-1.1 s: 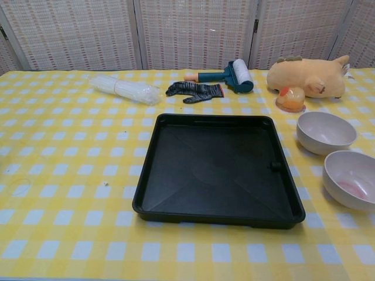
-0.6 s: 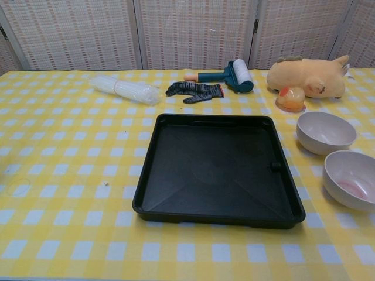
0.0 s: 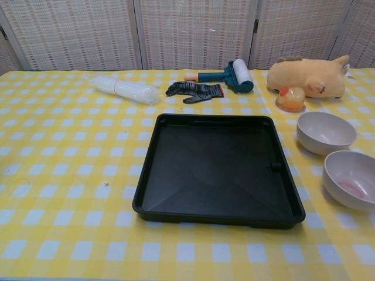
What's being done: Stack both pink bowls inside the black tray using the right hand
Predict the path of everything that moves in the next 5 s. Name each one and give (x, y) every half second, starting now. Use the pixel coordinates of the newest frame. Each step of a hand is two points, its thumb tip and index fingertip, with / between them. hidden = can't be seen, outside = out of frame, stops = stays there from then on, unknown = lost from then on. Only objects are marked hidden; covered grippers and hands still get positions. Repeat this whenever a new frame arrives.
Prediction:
pink bowl with red stain: (357, 180) (356, 180) (352, 172) (329, 146) (268, 137) (223, 144) (213, 149) stops
plain pink bowl: (326, 133) (326, 133) (326, 133) (326, 133) (326, 133) (326, 133) (326, 133) (326, 133) (326, 133) (325, 133) (312, 130)
right robot hand: outside (374, 205)/(374, 179) (374, 201)/(374, 190) (357, 173)/(358, 167) (290, 158)/(289, 152) (246, 163)/(238, 149) (254, 158)/(224, 112) (315, 139)/(285, 94) (356, 154)/(333, 127) (342, 155)/(332, 143) (326, 150)/(325, 141)

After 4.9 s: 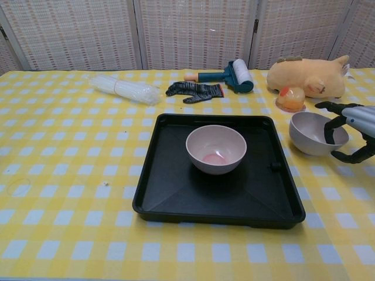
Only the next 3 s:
plain pink bowl: (318, 133) (289, 116) (226, 113) (212, 132) (217, 143) stops
right robot hand: (332, 153)/(330, 144) (304, 137)/(303, 128) (246, 132)/(244, 124) (234, 150)/(231, 142) (242, 156)/(236, 149) (268, 142)/(236, 101) outside

